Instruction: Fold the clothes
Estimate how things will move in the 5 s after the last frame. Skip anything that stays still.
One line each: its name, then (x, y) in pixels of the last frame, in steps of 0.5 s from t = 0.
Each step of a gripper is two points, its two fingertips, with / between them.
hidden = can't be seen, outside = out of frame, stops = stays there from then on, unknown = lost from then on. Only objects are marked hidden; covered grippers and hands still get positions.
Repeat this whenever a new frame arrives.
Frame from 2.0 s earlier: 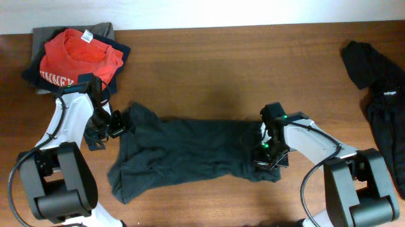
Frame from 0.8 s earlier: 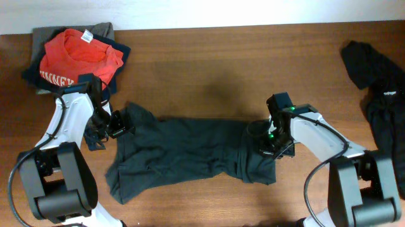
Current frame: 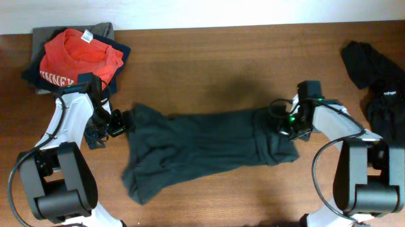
dark green T-shirt: (202, 145) (217, 144) stops
robot's left gripper: (106, 145)/(132, 131) (110, 140)/(136, 127) (116, 134)/(142, 123) stops
robot's right gripper: (282, 132)/(282, 132) (301, 130)/(301, 130) (283, 102)/(301, 104) (260, 119)/(271, 118) (267, 120)/(275, 119) (266, 120)/(274, 119) (265, 120)/(275, 119) (269, 122)/(272, 122) (273, 115)/(273, 115) (262, 116)/(262, 116) (264, 118)/(264, 118)

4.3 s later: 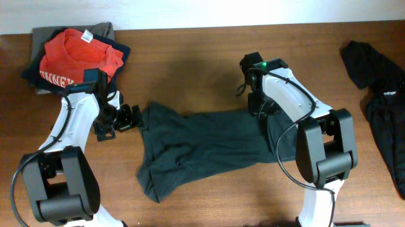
robot's right gripper: (268, 113)/(268, 113) (259, 120)/(259, 120) (291, 99)/(291, 99) (288, 105)/(288, 105) (283, 108)/(283, 109) (318, 92)/(319, 92) (311, 139)/(311, 139) (295, 158)/(295, 158) (296, 156)/(296, 156) (308, 120)/(335, 134) (290, 120)/(308, 130)

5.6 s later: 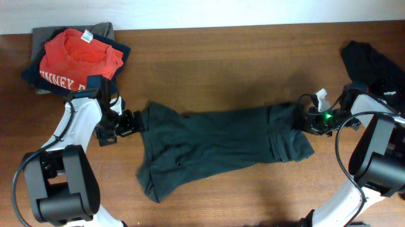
dark green T-shirt: (217, 144) (228, 142) (227, 142) (218, 144) (215, 144) (215, 144) (215, 144) (215, 144) stops
robot's right gripper: (295, 127)/(295, 127) (312, 121)/(312, 121) (290, 118)/(290, 118) (263, 126)/(266, 126) (236, 133)/(249, 133) (288, 120)/(289, 120) (253, 155)/(253, 155) (249, 153)/(249, 153) (264, 113)/(264, 113) (237, 121)/(237, 121) (248, 108)/(251, 109)

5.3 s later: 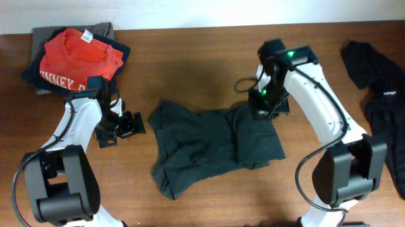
dark green T-shirt: (211, 143) (211, 143) (211, 143) (211, 143) (211, 143) (211, 143) (213, 143) (187, 144) (161, 146) (153, 139) (165, 139)
robot's left gripper: (117, 143)/(144, 132) (117, 143)/(144, 132) (117, 143)/(144, 132) (132, 148)/(156, 137) (147, 145)/(167, 134) (160, 149)/(178, 139) (170, 148)/(175, 145) (160, 149)/(160, 149) (115, 147)/(116, 147) (113, 125)/(114, 125) (154, 127)/(154, 127)
robot's right gripper: (255, 120)/(258, 121) (243, 153)/(245, 153) (248, 142)/(249, 142) (247, 123)/(277, 125) (248, 129)/(278, 130) (248, 128)/(278, 129) (248, 128)/(278, 130) (249, 129)/(280, 131) (251, 128)/(282, 129) (247, 126)/(276, 127) (242, 146)/(268, 149)

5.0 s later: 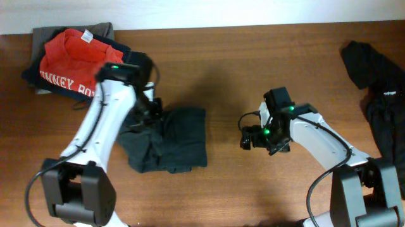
dark green T-shirt: (165, 139) (177, 140) (183, 140) (185, 140) stops
robot's left gripper: (154, 127)/(154, 127) (185, 128)/(185, 128) (191, 133)/(192, 133) (196, 130)/(203, 129) (207, 131)/(215, 131) (205, 115)/(219, 117) (132, 111)/(160, 108) (121, 132)/(146, 126) (143, 147)/(163, 143) (149, 138)/(166, 136) (150, 138)/(169, 137)

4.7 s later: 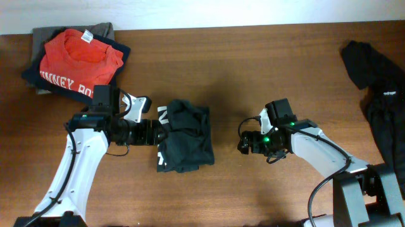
robot's left gripper: (147, 135)/(166, 134) (156, 138)/(175, 137) (168, 135)/(168, 135) (193, 146)/(193, 146) (213, 157)/(215, 157) (208, 160)/(224, 165) (170, 130)/(195, 129) (161, 124)/(184, 121) (170, 121)/(181, 120) (170, 120)/(179, 119) (181, 117)/(181, 117)

